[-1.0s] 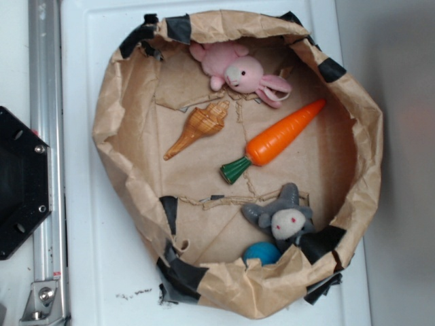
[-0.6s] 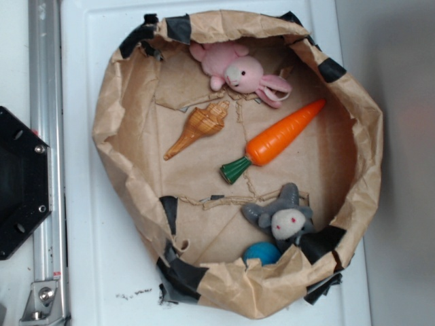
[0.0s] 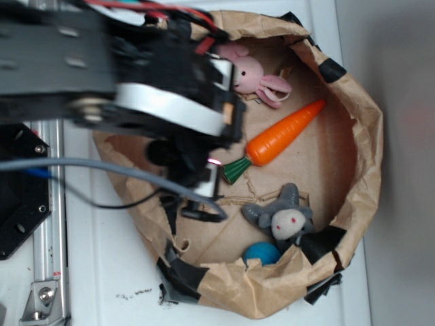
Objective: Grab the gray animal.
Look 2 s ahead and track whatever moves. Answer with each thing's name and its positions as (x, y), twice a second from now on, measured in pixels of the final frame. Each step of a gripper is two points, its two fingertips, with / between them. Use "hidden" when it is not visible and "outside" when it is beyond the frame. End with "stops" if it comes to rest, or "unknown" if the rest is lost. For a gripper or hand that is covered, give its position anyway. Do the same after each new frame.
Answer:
orange toy carrot: (275, 141) (274, 139) (272, 134) (270, 128) (268, 123)
black robot gripper: (219, 78)/(205, 178) (291, 124)/(246, 200) (289, 138)/(251, 215) (287, 152)/(256, 230) (285, 166)/(262, 244)

